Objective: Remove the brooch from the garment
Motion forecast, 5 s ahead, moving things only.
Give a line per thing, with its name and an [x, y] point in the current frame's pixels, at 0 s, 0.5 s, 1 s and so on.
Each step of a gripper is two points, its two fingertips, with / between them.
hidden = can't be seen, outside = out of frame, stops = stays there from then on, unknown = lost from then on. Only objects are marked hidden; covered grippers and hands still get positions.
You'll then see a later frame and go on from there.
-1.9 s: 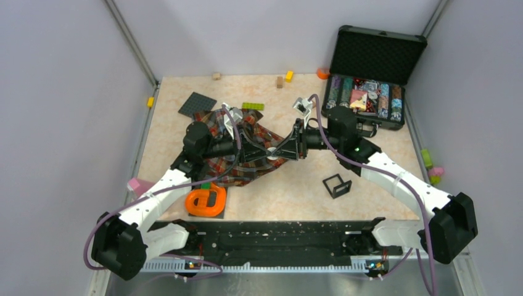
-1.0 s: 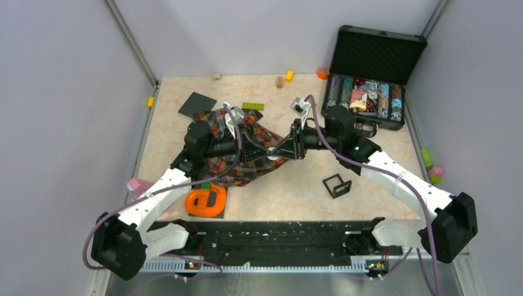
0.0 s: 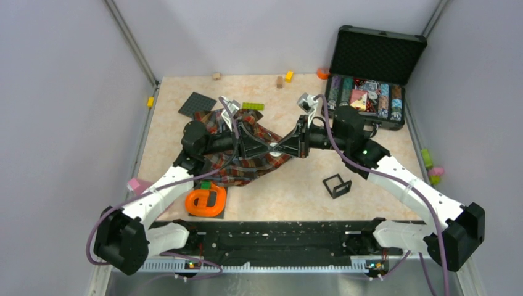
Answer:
round white brooch: [275, 150] [274, 151] [273, 151] [274, 151] [274, 150] [274, 150] [274, 150] [274, 144] [274, 140] stops
robot's right gripper: [273, 147]/[273, 146] [272, 148]/[272, 147] [272, 149]/[272, 148] [273, 148]/[273, 147] [273, 147]/[273, 147] [273, 147]/[273, 146] [272, 146]/[272, 146] [271, 141]/[271, 141] [270, 136]/[271, 135] [273, 137]/[273, 136] [275, 135]/[275, 135]

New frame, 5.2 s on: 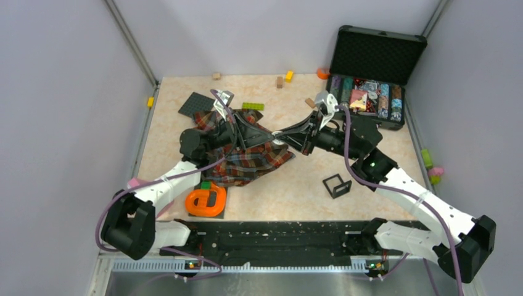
round white brooch: [278, 137] [277, 134] [281, 141] [282, 144] [285, 145] [297, 141] hidden hidden hidden hidden hidden
small black display box: [337, 186] [337, 186] [337, 186] [337, 186] [337, 186] [337, 186] [337, 186] [337, 186] [336, 185] [334, 185] [322, 187]
robot's left gripper: [274, 136]/[274, 136] [274, 132]/[274, 132] [277, 140]/[277, 140] [278, 142]/[278, 142] [278, 143]/[278, 143] [277, 140]/[279, 144] [286, 154]/[292, 161] [329, 174]/[336, 186] [336, 180]/[341, 188] [335, 185]/[337, 189] [325, 190]/[325, 191]
robot's right gripper: [275, 134]/[275, 133] [274, 130]/[274, 129] [273, 142]/[278, 135] [285, 142]/[288, 138] [285, 143]/[285, 143] [312, 141]/[313, 141] [364, 179]/[364, 180] [400, 144]/[400, 144] [404, 139]/[404, 139] [389, 144]/[390, 144] [367, 149]/[367, 149]

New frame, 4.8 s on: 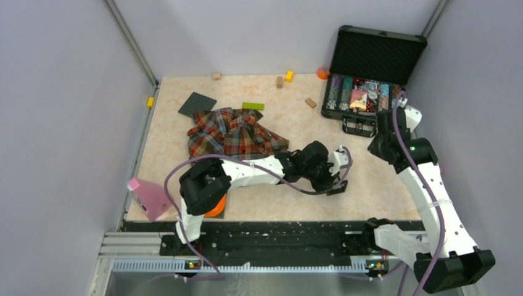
round white brooch: hidden [336, 159] [311, 171] [298, 183] hidden hidden hidden [294, 189] [293, 190] [292, 184] [292, 185]
small black display box: [333, 184] [299, 194] [292, 195] [292, 195] [292, 195] [292, 195] [292, 195] [292, 195] [292, 195] [290, 188] [290, 187]
robot's left gripper: [332, 187]/[332, 188] [298, 197]/[298, 198] [289, 197]/[291, 201] [285, 194]/[288, 202] [285, 195]/[288, 201] [285, 195]/[288, 201] [285, 195]/[288, 201] [285, 195]/[288, 201] [284, 192]/[287, 198] [281, 185]/[285, 189] [282, 183]/[286, 187]
robot's right gripper: [378, 148]/[378, 148] [338, 157]/[339, 158] [311, 169]/[311, 169] [298, 181]/[299, 181] [293, 188]/[293, 188] [292, 190]/[292, 190] [292, 193]/[292, 193] [291, 183]/[296, 181] [298, 172]/[307, 169] [302, 177]/[311, 174] [298, 182]/[309, 179]

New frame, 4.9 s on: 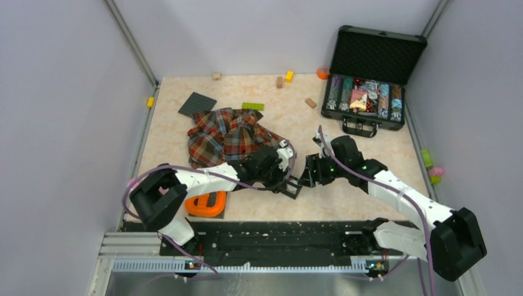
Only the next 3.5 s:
robot's left gripper: [282, 184]/[286, 188] [280, 180]/[284, 184] [282, 179]/[286, 182] [284, 171]/[287, 173] [244, 147]/[262, 152] [174, 147]/[195, 140] [177, 146]/[195, 142] [178, 144]/[200, 140]
robot's right gripper: [298, 182]/[309, 179] [298, 187]/[303, 185] [298, 185]/[302, 184] [300, 179]/[306, 179] [315, 146]/[332, 144] [353, 143]/[377, 146] stops

